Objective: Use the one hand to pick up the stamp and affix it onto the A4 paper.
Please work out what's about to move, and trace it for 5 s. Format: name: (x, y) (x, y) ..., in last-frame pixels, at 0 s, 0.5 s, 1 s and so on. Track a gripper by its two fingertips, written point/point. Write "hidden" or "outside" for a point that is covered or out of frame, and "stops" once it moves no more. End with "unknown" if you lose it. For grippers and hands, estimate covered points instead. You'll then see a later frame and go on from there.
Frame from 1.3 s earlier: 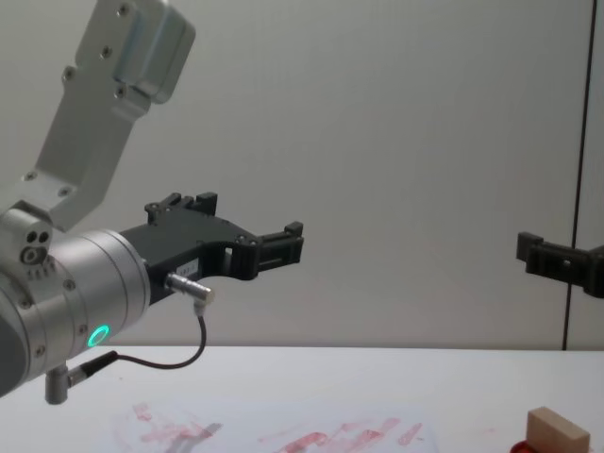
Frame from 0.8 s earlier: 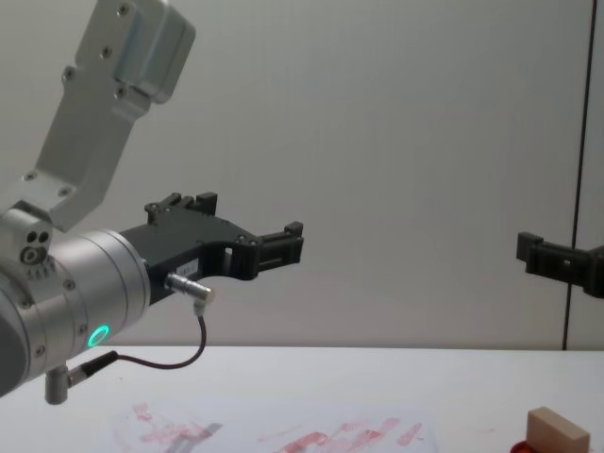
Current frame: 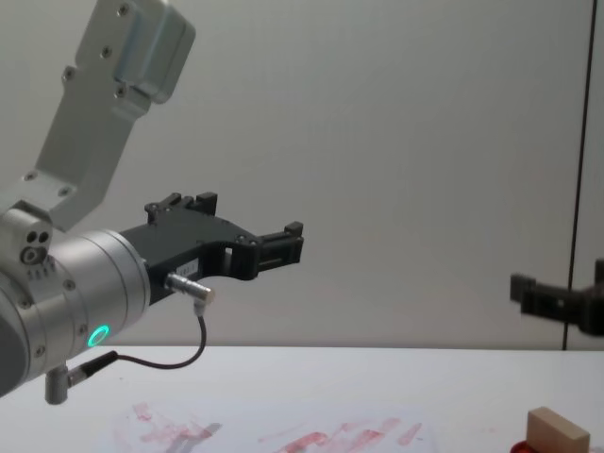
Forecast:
wooden block stamp: (558, 437) (558, 437) (558, 437) (558, 437) (559, 437) (541, 411) (493, 419) (439, 437) hidden hidden hidden
right gripper: (521, 287)/(602, 272) (523, 341)/(599, 322) (524, 395)/(596, 373) (527, 438)/(589, 416) (541, 432)/(571, 420) (529, 402)/(552, 392) (481, 410)/(505, 399) (427, 430)/(450, 416) (406, 447)/(431, 441) outside outside

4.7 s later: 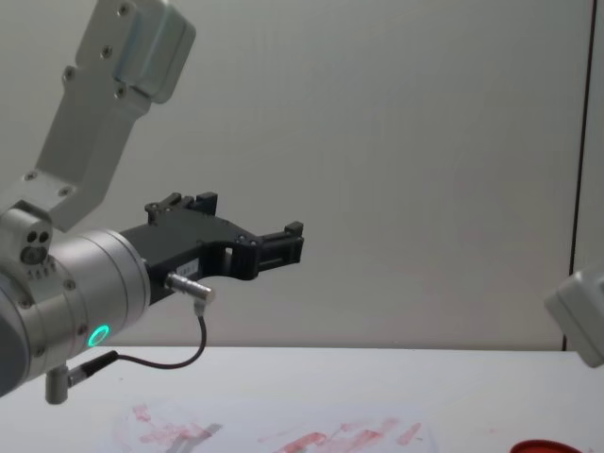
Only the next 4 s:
wooden block stamp: hidden hidden hidden (488, 370) (533, 367) (552, 410) (559, 432) stops
right gripper: outside outside (426, 435)/(450, 433) (478, 359)/(501, 349) (523, 355)/(546, 347) (540, 400)/(564, 390) (544, 431)/(569, 420) (530, 404)/(581, 388) (517, 372)/(592, 351)

